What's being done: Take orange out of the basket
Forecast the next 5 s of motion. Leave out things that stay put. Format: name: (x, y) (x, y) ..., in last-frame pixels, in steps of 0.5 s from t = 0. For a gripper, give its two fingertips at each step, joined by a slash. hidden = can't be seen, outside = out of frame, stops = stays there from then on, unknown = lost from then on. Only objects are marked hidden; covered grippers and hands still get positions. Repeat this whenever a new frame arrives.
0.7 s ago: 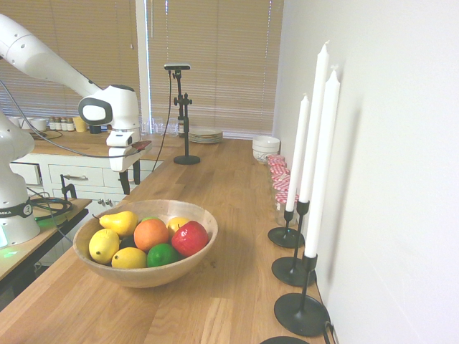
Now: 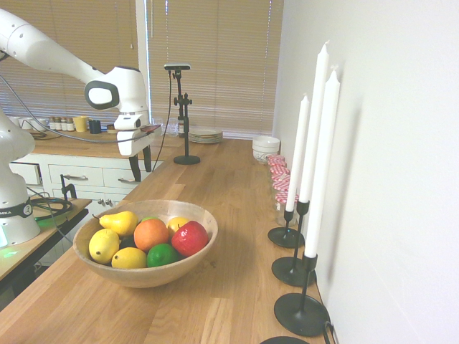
orange: (151, 235) (151, 235) (151, 235) (151, 235) (151, 235) (151, 239) (151, 237) (169, 198) (193, 148) (191, 176) (189, 204)
robot gripper: (138, 181)/(148, 171) (136, 186)/(153, 174) (134, 190)/(157, 176) (133, 210)/(158, 194) (133, 242)/(158, 224) (133, 253)/(158, 232) (136, 252)/(158, 233) (159, 209)/(174, 194) (188, 154)/(194, 145) (186, 181)/(192, 173) (184, 209)/(190, 200)

